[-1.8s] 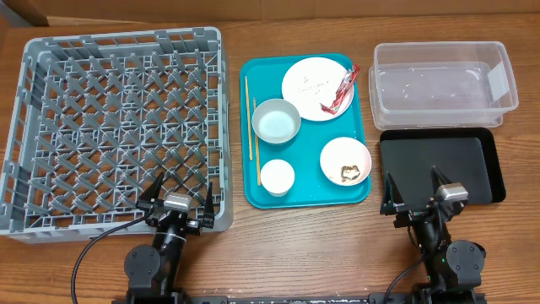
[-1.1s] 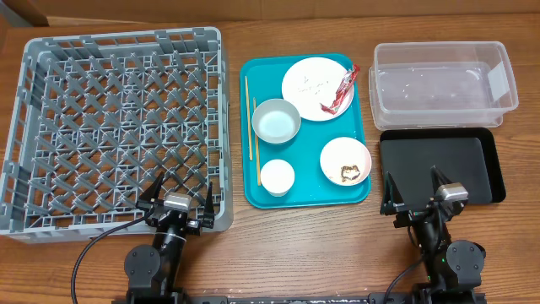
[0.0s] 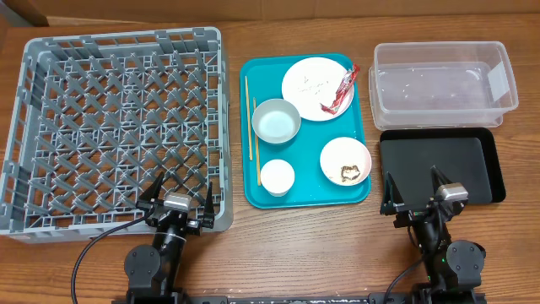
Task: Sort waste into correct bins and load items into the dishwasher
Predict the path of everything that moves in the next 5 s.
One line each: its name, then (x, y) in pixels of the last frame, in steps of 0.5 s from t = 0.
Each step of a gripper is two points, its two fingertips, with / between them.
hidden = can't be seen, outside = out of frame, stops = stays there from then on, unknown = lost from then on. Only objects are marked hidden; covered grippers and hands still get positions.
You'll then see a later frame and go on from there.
robot's right gripper: (388, 173)/(431, 168) (388, 173)/(431, 168) (388, 173)/(431, 168) (388, 173)/(431, 168) (388, 173)/(431, 168) (389, 172)/(432, 166) (385, 171)/(430, 154) (376, 98)/(418, 87) (308, 64)/(338, 62) (297, 79)/(332, 89) (315, 78)/(348, 91)

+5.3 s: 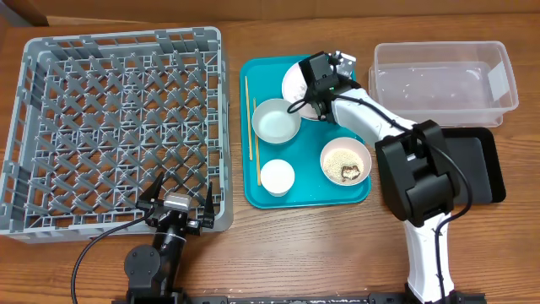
red wrapper: hidden hidden hidden (429, 94) hidden hidden (447, 91) hidden hidden (447, 91) hidden
large crumpled white napkin: hidden hidden (375, 22) (404, 75) (421, 89) stops
small crumpled white napkin: hidden hidden (316, 89) (316, 89) (316, 89) hidden hidden hidden (374, 63) (396, 101) hidden
robot's right gripper: (322, 88)/(342, 96) (332, 95)/(332, 95) (389, 26)/(390, 26) (432, 65)/(447, 77) (377, 36)/(407, 53) (314, 67)/(340, 74) (319, 83)/(327, 84) (329, 85)/(329, 85) (422, 59)/(422, 59) (394, 79)/(418, 91) (321, 122)/(347, 125)

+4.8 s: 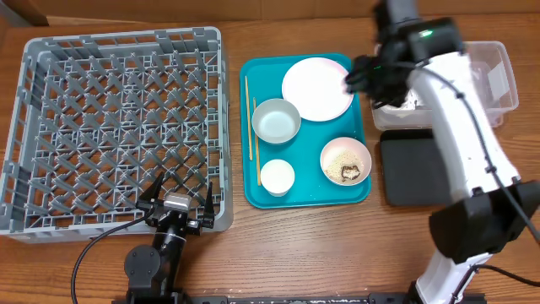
pale pink bowl: (345, 161) (345, 161) (363, 153) (380, 144) (397, 138) (410, 142) (423, 146) (428, 149) (421, 152) (388, 147) (345, 149)
white rice: (343, 165) (343, 165) (362, 157) (380, 149) (397, 145) (406, 158) (415, 172) (420, 180) stops
brown food scrap: (350, 173) (350, 173) (368, 164) (385, 155) (401, 151) (412, 166) (422, 182) (429, 191) (429, 191) (429, 191) hidden
robot's right gripper: (346, 92)/(375, 100) (316, 154)/(332, 154) (323, 168)/(324, 168) (334, 155)/(334, 155) (387, 131)/(387, 131) (408, 153)/(408, 154) (431, 148)/(431, 148) (452, 146)/(452, 146) (454, 146)/(454, 146) (392, 138)/(392, 138) (314, 153)/(315, 153)

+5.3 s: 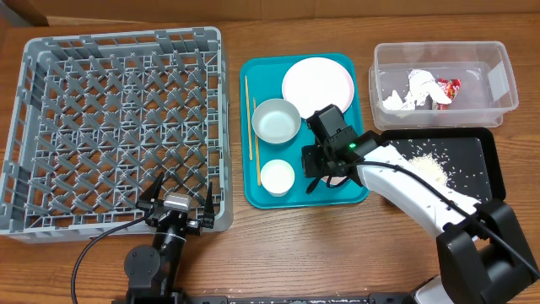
white cup: (278, 177) (278, 177) (278, 177) (278, 177) (278, 177) (278, 177) (289, 155) (294, 121) (275, 119) (257, 126) (249, 130)
robot's left gripper: (164, 174)/(209, 183) (164, 174)/(209, 183) (164, 174)/(209, 183) (164, 175)/(210, 183) (168, 178)/(211, 183) (170, 150)/(213, 146) (215, 143)/(245, 142) (249, 133)/(250, 148) (251, 133)/(249, 144) stops
robot's right gripper: (312, 163)/(312, 163) (295, 150)/(313, 149) (286, 155)/(309, 155) (282, 166)/(304, 166) (283, 165)/(305, 166) (288, 172)/(304, 174) (297, 180)/(297, 180) (317, 111)/(318, 111) (285, 122)/(285, 122) (266, 128)/(266, 128) (260, 133)/(261, 133)

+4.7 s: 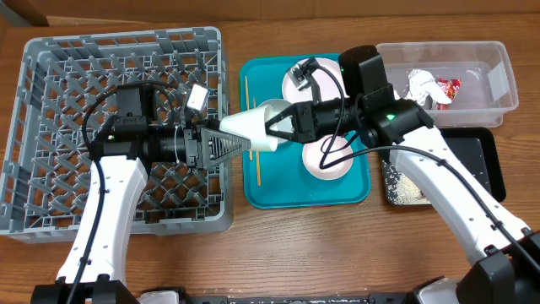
white cup: (250, 129) (249, 131) (240, 136) (219, 144) (186, 189) (196, 189) (198, 185) stops
robot's left gripper: (251, 135)/(249, 142) (250, 136)/(249, 141) (250, 132)/(248, 138) (209, 144)/(221, 142) (167, 202)/(194, 195) (181, 195)/(206, 191) (178, 201)/(211, 195) (186, 152)/(221, 148) (234, 115)/(272, 118) (252, 104)/(281, 116) (257, 104)/(277, 115)
robot's right gripper: (264, 130)/(264, 130) (260, 134)/(261, 134) (258, 136)/(267, 134) (293, 123)/(314, 128) (306, 127)/(333, 132) (308, 131)/(336, 136) (308, 131)/(336, 137) (310, 131)/(338, 136) (329, 129)/(358, 137) (330, 127)/(367, 136) (330, 127)/(367, 136)

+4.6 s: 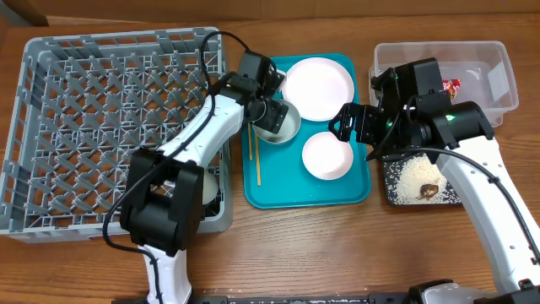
light grey bowl: (276, 121) (279, 119) (282, 118) (260, 96) (203, 64) (172, 59) (172, 59) (175, 56) stops
robot's left gripper: (253, 106)/(280, 118) (257, 105)/(276, 116) (261, 113)/(268, 117) (248, 88)/(248, 88) (165, 51)/(165, 51) (164, 54)/(164, 54) (161, 54)/(161, 54) (163, 49)/(163, 49) (165, 46)/(165, 46) (162, 47)/(162, 47) (169, 46)/(169, 46)

